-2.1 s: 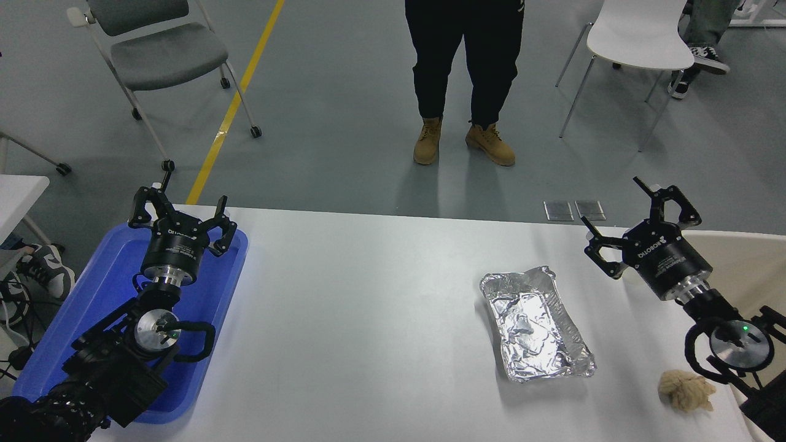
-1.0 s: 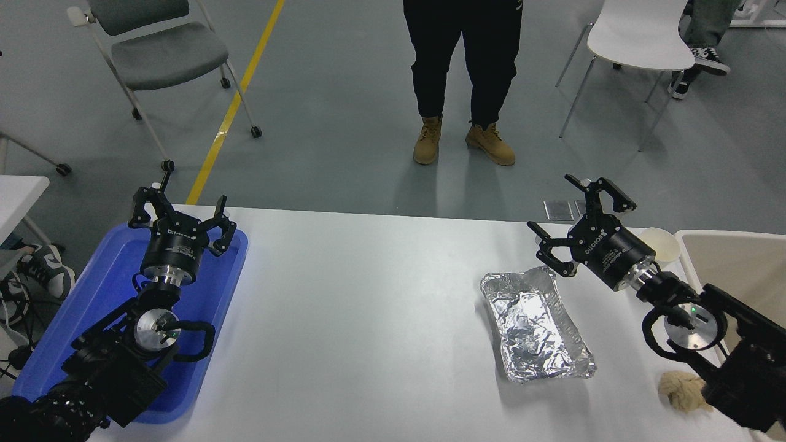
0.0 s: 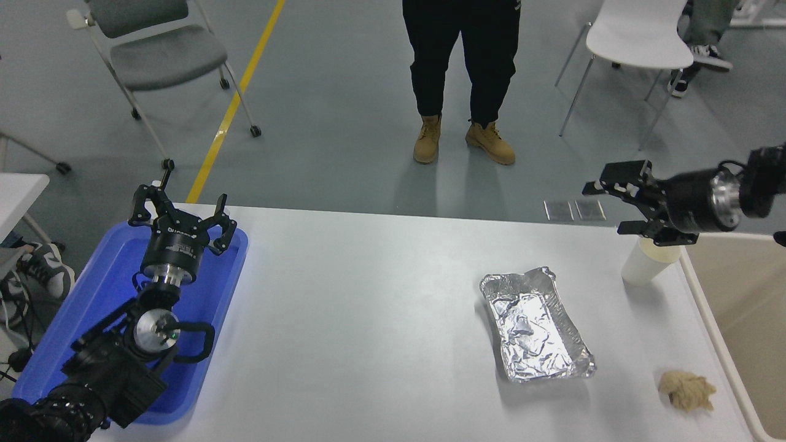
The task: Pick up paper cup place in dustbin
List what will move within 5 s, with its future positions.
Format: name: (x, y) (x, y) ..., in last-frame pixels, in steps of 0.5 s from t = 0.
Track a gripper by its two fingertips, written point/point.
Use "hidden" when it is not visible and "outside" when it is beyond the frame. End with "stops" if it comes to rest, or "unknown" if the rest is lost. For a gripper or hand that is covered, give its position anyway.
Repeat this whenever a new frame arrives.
white paper cup: (650, 257) (650, 257) (650, 257) (650, 257) (650, 257) (649, 257) (647, 257) (641, 260) (640, 251) (643, 237) (687, 189)
robot's right gripper: (584, 194)/(616, 229) (655, 193)/(712, 204) (710, 212)/(781, 213) (721, 208)/outside (690, 213)/(749, 217) (660, 234)/(712, 242) (657, 249)/(696, 257) (672, 262)/(672, 262) (657, 268)/(657, 268) (667, 236)/(667, 236) (718, 180)/(718, 180)

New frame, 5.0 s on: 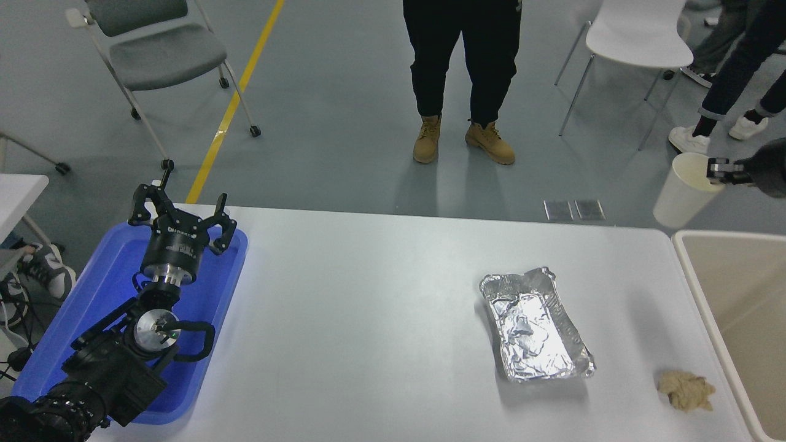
white paper cup: (686, 190) (721, 153) (741, 153) hidden hidden (768, 334) hidden hidden hidden hidden hidden
robot's right gripper: (717, 181)/(717, 181) (755, 132)/(755, 132) (783, 134)/(783, 134) outside outside outside (775, 327)/outside outside (754, 203)/outside (680, 198)/(737, 210) (574, 221)/(632, 233)

